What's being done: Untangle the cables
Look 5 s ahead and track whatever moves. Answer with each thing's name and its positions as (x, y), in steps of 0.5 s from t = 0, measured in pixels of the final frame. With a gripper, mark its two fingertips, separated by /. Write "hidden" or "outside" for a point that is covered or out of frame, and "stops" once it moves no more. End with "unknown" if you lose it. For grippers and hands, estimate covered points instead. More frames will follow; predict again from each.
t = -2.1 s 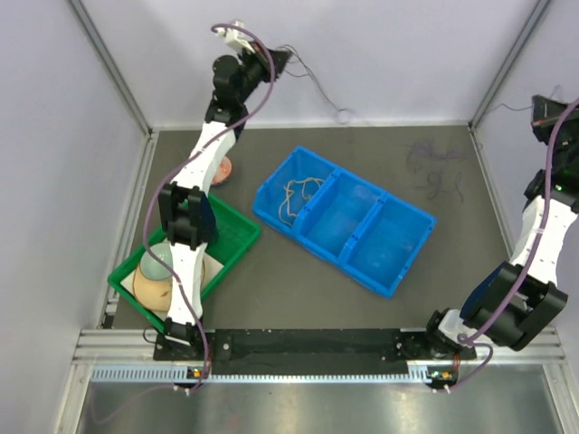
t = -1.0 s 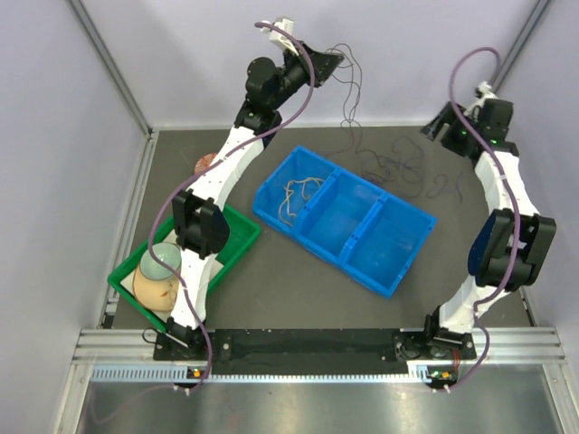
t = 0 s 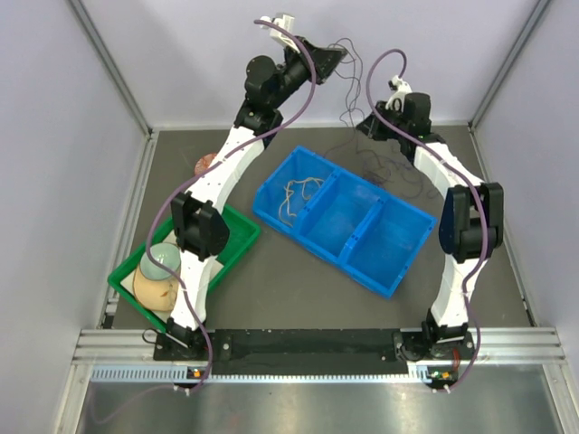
dark brown cable: (350, 87) (356, 87) (340, 73) (333, 60) (349, 83) (354, 120) (372, 107) (371, 103) (373, 133) (355, 194) (351, 207)
dark brown cable: (376, 168) (375, 169) (409, 168) stops
short purple cable: (385, 172) (382, 173) (410, 174) stops
long purple cable: (418, 177) (414, 172) (431, 176) stops
robot's left gripper: (345, 50)/(345, 50) (342, 52)/(342, 52) (332, 45)/(332, 45) (327, 31)/(327, 31) (338, 47)/(338, 47) (351, 96)/(351, 96) (367, 80)/(367, 80) (367, 74)/(367, 74) (369, 106)/(369, 106) (357, 159)/(357, 159) (348, 189)/(348, 189)
robot's right gripper: (356, 127)/(358, 127) (388, 135)/(388, 135) (467, 168)/(467, 168) (458, 181)/(458, 181) (453, 185)/(453, 185) (451, 187)/(451, 187) stops

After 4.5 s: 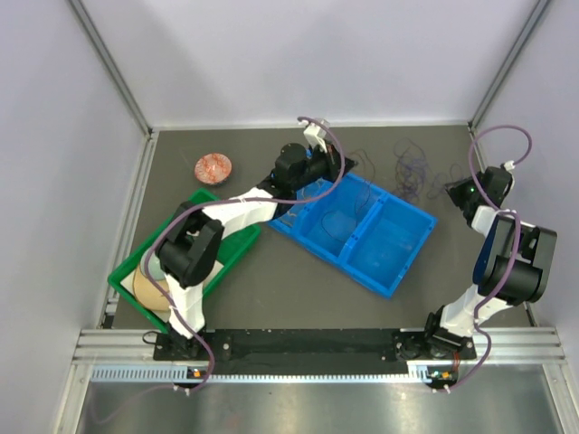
dark brown cable: (354, 199) (350, 208) (347, 215) stops
dark brown cable: (410, 168) (410, 168) (410, 169) (409, 172) (421, 177) (426, 179) (423, 179) (422, 179) (420, 177) (383, 136) (303, 96)
short purple cable: (411, 175) (411, 175) (411, 175) (414, 176) (427, 182) (430, 185) (425, 184) (425, 184) (423, 183) (390, 166) (295, 141)
long purple cable: (432, 178) (433, 176) (434, 173) (437, 162) (445, 156) (447, 155) (444, 154) (444, 154) (442, 153) (431, 152) (428, 164)
robot's left gripper: (357, 162)/(357, 162) (347, 190)/(348, 190) (336, 180)/(358, 188) (343, 141)/(365, 157) (370, 136)/(388, 150) (398, 157)/(413, 166) (387, 148)/(407, 163) (386, 168)/(402, 179) (390, 167)/(390, 167) (357, 85)/(357, 85) (277, 38)/(277, 38)
robot's right gripper: (447, 185)/(447, 185) (447, 185)/(447, 185) (459, 149)/(459, 149) (465, 108)/(465, 108) (486, 70)/(486, 70) (485, 73)/(485, 73) (483, 73)/(483, 73) (482, 73)/(482, 73) (480, 73)/(480, 73) (475, 97)/(475, 97) (489, 121)/(489, 121)

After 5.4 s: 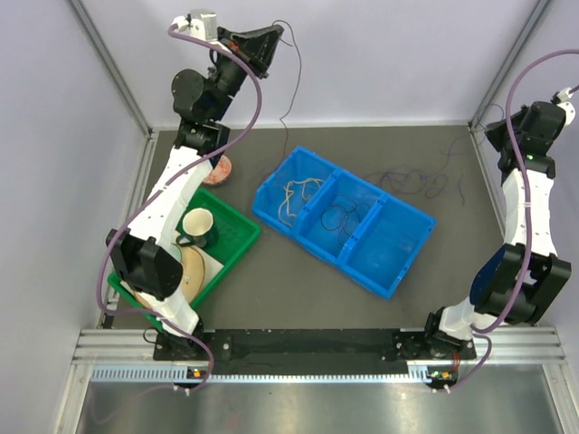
dark brown cable: (289, 98) (284, 85) (282, 82) (304, 99) (305, 98) (320, 100) (327, 114) (324, 112) (339, 116) (327, 145) (345, 153)
long purple cable: (429, 172) (427, 174) (425, 177) (422, 179) (427, 183) stops
robot's left gripper: (279, 26)/(279, 26) (269, 5)/(269, 5) outside outside outside outside outside (320, 5)/(320, 5) (321, 6)/(321, 6) (333, 44)/(333, 44) (341, 58)/(341, 58)
robot's right gripper: (492, 126)/(492, 126) (485, 130)/(485, 130) (473, 145)/(473, 145) (458, 143)/(472, 160) (447, 137)/(469, 158) stops

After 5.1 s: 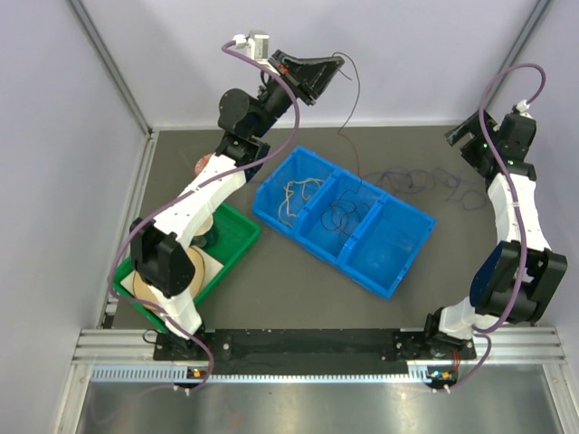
dark brown cable: (349, 154) (344, 185) (344, 202) (342, 214) stops
short purple cable: (264, 181) (264, 181) (264, 181) (264, 181) (264, 181) (264, 181) (264, 181) (264, 181) (264, 181) (264, 179) (277, 133)
robot's left gripper: (341, 58)/(341, 58) (343, 101)/(343, 101) (346, 151)/(346, 151) (349, 177)/(353, 178) (333, 168)/(352, 174) (263, 145)/(284, 138) (248, 176)/(266, 161) (245, 182)/(263, 164) (243, 183)/(262, 163) (255, 179)/(255, 179) (269, 107)/(269, 107)
robot's right gripper: (447, 135)/(469, 156) (447, 135)/(468, 156) (447, 135)/(468, 156) (446, 136)/(467, 156) (445, 136)/(466, 157) (444, 136)/(465, 157) (440, 136)/(461, 157) (436, 138)/(457, 158) stops

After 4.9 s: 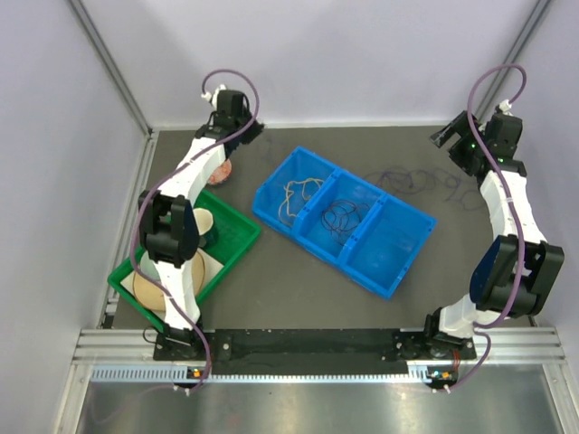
short purple cable: (268, 147) (305, 88) (352, 142) (376, 198) (395, 244) stops
long purple cable: (428, 184) (428, 184) (428, 184) (428, 184) (428, 184) (428, 184) (428, 184) (423, 181) (430, 149) (431, 141) (428, 153)
robot's left gripper: (262, 130)/(262, 130) (293, 68)/(293, 68) (350, 125)/(350, 125) (385, 187)/(385, 187) (374, 196)/(393, 201) (317, 143)/(338, 143) (307, 150)/(327, 148) (308, 149)/(327, 146) (303, 147)/(323, 144) (299, 149)/(318, 145) (300, 153)/(319, 149)
robot's right gripper: (432, 138)/(453, 157) (433, 137)/(455, 157) (459, 120)/(481, 142) (476, 123)/(497, 147) (466, 134)/(487, 157) (436, 156)/(457, 176) (417, 163)/(443, 174) (430, 180)/(431, 180) (443, 127)/(443, 127) (476, 67)/(476, 67) (478, 70)/(478, 70)

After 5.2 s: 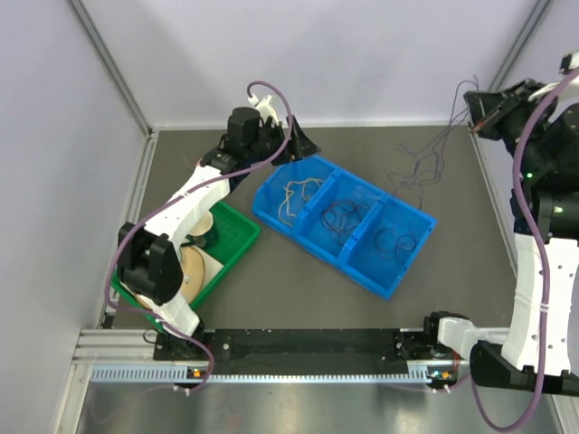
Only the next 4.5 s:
long purple cable: (428, 157) (401, 215) (398, 221) (401, 218) (402, 218) (403, 215) (402, 206) (394, 204) (387, 220) (390, 221)
robot's right gripper: (469, 92)/(469, 92) (414, 180)/(414, 180) (397, 183)/(418, 195) (438, 167)/(455, 191) (421, 189)/(429, 212) (436, 173)/(436, 173) (445, 122)/(445, 122) (414, 158)/(414, 158) (400, 190)/(421, 202) (386, 176)/(411, 187)

